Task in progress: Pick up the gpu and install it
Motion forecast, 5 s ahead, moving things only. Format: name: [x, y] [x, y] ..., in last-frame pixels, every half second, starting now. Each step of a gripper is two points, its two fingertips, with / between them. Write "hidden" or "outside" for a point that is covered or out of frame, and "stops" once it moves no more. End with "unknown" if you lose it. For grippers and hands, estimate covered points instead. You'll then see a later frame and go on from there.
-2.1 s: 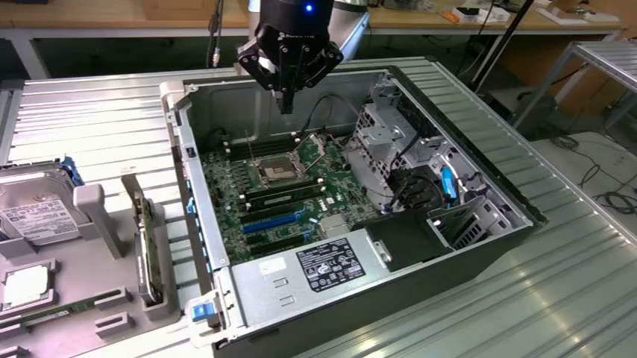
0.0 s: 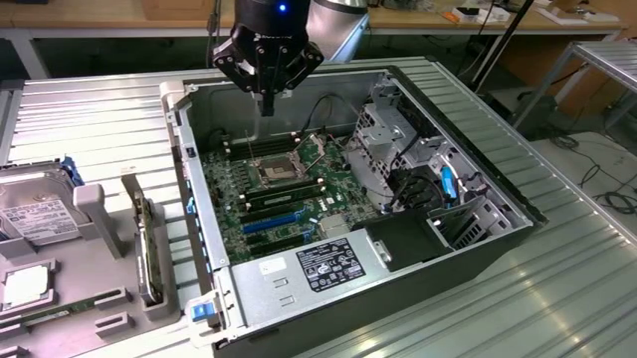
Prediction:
gripper: [264, 111]/[264, 111] [253, 112]/[252, 112] [235, 114]/[234, 115] [220, 117]/[220, 117] [213, 118]/[213, 118] [206, 121]/[205, 121] [198, 124]/[198, 124] [188, 127]/[188, 127] [178, 131]/[178, 131] [164, 135]/[164, 135] [150, 142]/[149, 142]

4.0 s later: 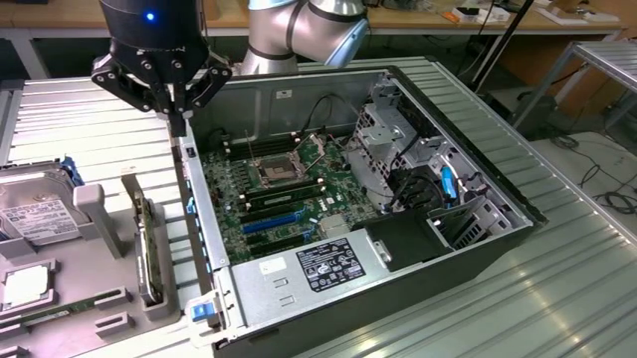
gripper: [178, 131]/[178, 131] [164, 135]/[164, 135] [150, 142]/[149, 142] [142, 150]/[142, 150] [134, 158]/[134, 158] [123, 166]/[123, 166] [123, 166]/[123, 166] [123, 166]/[123, 166] [133, 165]/[113, 167] [137, 164]/[109, 167] [138, 164]/[107, 167]

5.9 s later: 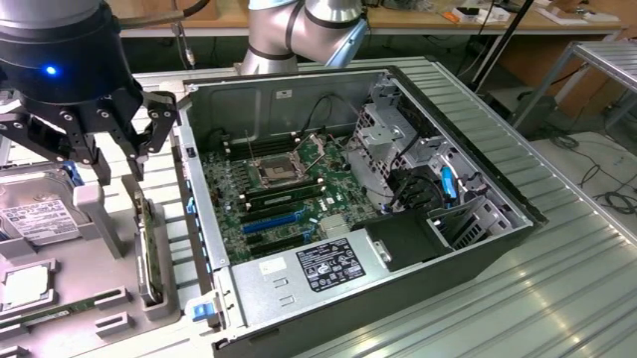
gripper: [138, 174]/[108, 178] [140, 183]/[111, 187] [142, 193]/[114, 197] [145, 206]/[117, 211] [147, 219]/[120, 224] [149, 227]/[122, 232] [150, 237]/[123, 242] [151, 243]/[125, 249] [152, 249]/[127, 254] [153, 254]/[128, 260] [155, 258]/[131, 263]

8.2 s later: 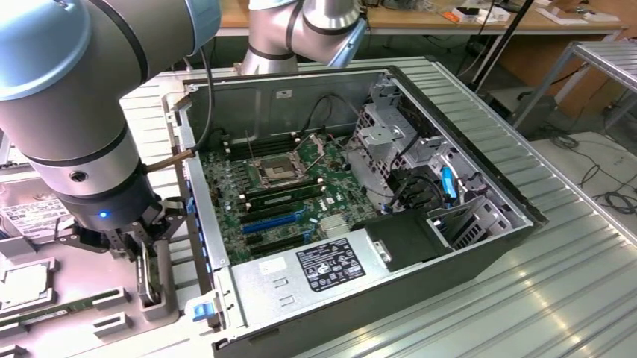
graphics card: [145, 248] [145, 247] [144, 246] [143, 245] [143, 244] [139, 239] [133, 230] [125, 216] [120, 207] [115, 198] [110, 189]
gripper: [152, 250]/[137, 254] [152, 250]/[137, 254] [152, 250]/[137, 254] [152, 250]/[137, 254] [150, 248]/[136, 251] [147, 240]/[131, 243] [141, 228]/[125, 231] [135, 216]/[118, 219] [131, 207]/[113, 210] [126, 196]/[107, 199] [120, 182]/[100, 185]

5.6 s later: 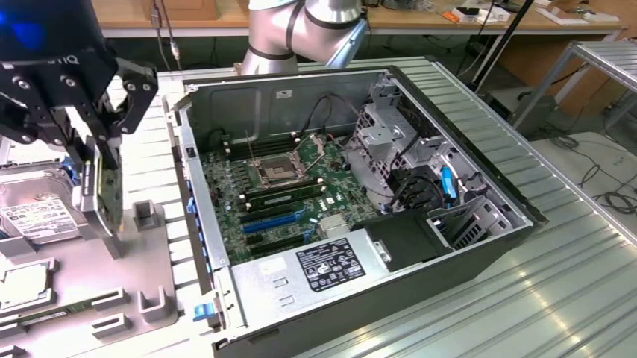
graphics card: [99, 170] [106, 166] [119, 163] [141, 159] [165, 155] [189, 149] [221, 145] [245, 143] [270, 140] [296, 137] [321, 134]
gripper: [110, 160]/[88, 163] [108, 155]/[86, 158] [129, 152]/[108, 155] [153, 148]/[133, 151] [174, 145]/[154, 148] [201, 141]/[183, 143] [227, 138]/[210, 140] [250, 134]/[234, 136] [274, 131]/[258, 133] [301, 127]/[287, 129] [321, 124]/[308, 126]

